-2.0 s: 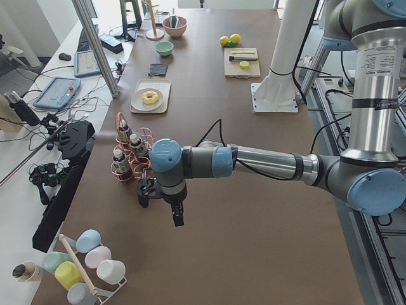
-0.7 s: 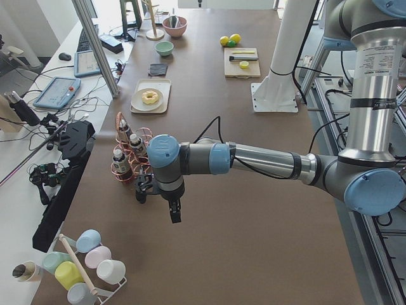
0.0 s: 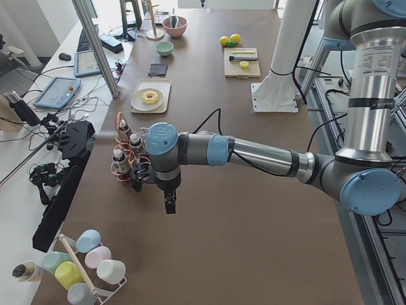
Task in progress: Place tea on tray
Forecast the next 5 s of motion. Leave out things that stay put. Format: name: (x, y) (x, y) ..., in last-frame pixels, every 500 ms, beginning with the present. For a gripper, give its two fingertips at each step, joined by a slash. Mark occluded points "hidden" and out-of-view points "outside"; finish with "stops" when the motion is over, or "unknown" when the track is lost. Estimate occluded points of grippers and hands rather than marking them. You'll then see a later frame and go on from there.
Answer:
robot's left gripper: (172, 211)/(172, 188) (172, 208)/(173, 186) (173, 210)/(175, 189) (173, 209)/(175, 188) (173, 208)/(174, 187) (165, 195)/(169, 174) (157, 173)/(164, 154) (154, 156)/(162, 138) (158, 147)/(164, 130) (155, 140)/(160, 125) (143, 137)/(148, 123)

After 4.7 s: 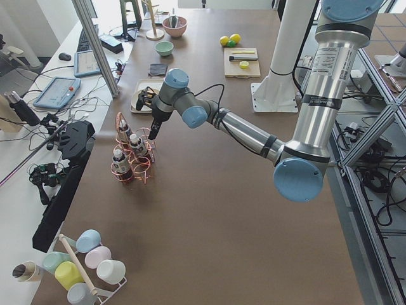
tea bottle with white cap: (139, 147) (139, 147) (139, 147) (139, 147) (139, 147) (139, 147) (139, 147) (138, 143) (136, 138) (144, 124) (154, 110)
robot's left gripper: (150, 139)/(155, 125) (141, 137)/(146, 124) (137, 140)/(142, 129) (132, 142)/(136, 132) (130, 143)/(134, 135) (131, 142)/(134, 136) (132, 141)/(134, 136) (130, 136)/(133, 131) (127, 127)/(129, 122) (130, 112)/(133, 106) (150, 93)/(152, 88)

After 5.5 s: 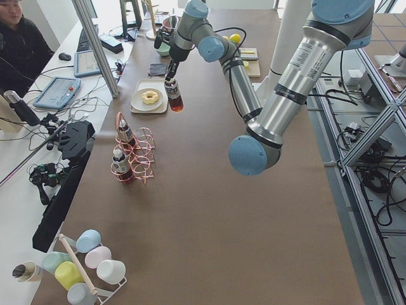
tea bottle with white cap: (174, 95) (181, 88) (189, 81) (196, 75) (197, 78) (197, 80) stops
robot's left gripper: (171, 77)/(172, 72) (184, 61)/(185, 57) (191, 57)/(192, 53) (194, 61)/(194, 58) (195, 66)/(196, 63) (195, 69)/(196, 66) (195, 72)/(196, 65) (194, 66)/(196, 57) (178, 73)/(183, 64) (169, 88)/(174, 76) (171, 121)/(174, 107)
robot's right gripper: (201, 9)/(202, 5) (201, 9)/(201, 4) (200, 8)/(200, 4) (200, 9)/(201, 4) (200, 9)/(201, 4) (200, 8)/(200, 4) (200, 8)/(200, 4) (199, 8)/(199, 3) (194, 4)/outside outside (177, 13)/(179, 9)

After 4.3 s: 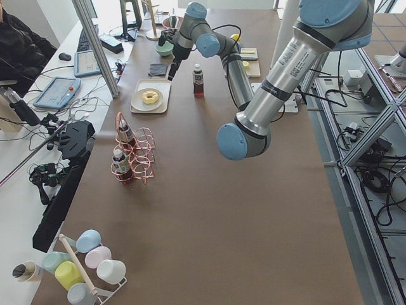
robot's left gripper: (171, 79)/(176, 69) (171, 106)/(174, 93) (174, 142)/(175, 126) (164, 173)/(165, 153) (164, 196)/(166, 174) (172, 209)/(172, 187) (174, 212)/(175, 190) (177, 214)/(177, 191) (177, 216)/(177, 194) stops
robot's right gripper: (188, 0)/outside (178, 6)/(179, 2) (180, 20)/(182, 15) (188, 29)/(190, 24) (190, 34)/(192, 28) (193, 40)/(194, 34) (196, 47)/(197, 41) (199, 55)/(200, 47) (200, 62)/(201, 54) (200, 67)/(201, 59) (197, 70)/(198, 63)

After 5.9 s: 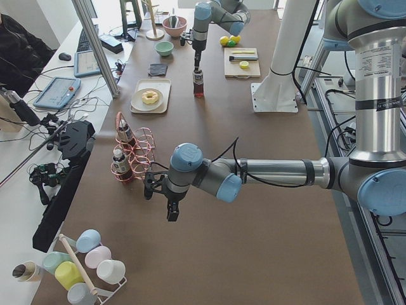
tea bottle with white cap: (198, 81) (192, 76) (185, 70) (175, 67) (162, 67) (149, 67) (149, 72) stops
robot's left gripper: (169, 218)/(169, 195) (169, 218)/(169, 195) (169, 218)/(169, 196) (169, 217)/(169, 195) (166, 215)/(166, 193) (164, 215)/(165, 193) (162, 213)/(163, 191) (159, 211)/(160, 190) stops
robot's right gripper: (195, 72)/(196, 67) (193, 68)/(193, 65) (184, 58)/(185, 55) (169, 52)/(170, 49) (151, 54)/(152, 51) (144, 57)/(145, 54) (144, 61)/(145, 58) (145, 62)/(147, 59) (146, 60)/(147, 58) (146, 61)/(148, 56) (144, 57)/(148, 49)

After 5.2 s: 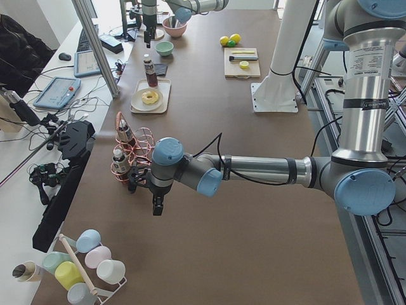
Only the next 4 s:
robot's left gripper: (156, 212)/(157, 190) (158, 215)/(158, 194) (162, 220)/(163, 198) (162, 222)/(163, 200) (165, 222)/(166, 200) (169, 217)/(169, 195) (170, 215)/(169, 193) (171, 217)/(171, 195) (171, 218)/(171, 196)
robot's right gripper: (147, 51)/(151, 43) (163, 33)/(164, 24) (176, 12)/(175, 3) (187, 4)/outside (194, 9)/(194, 3) stops

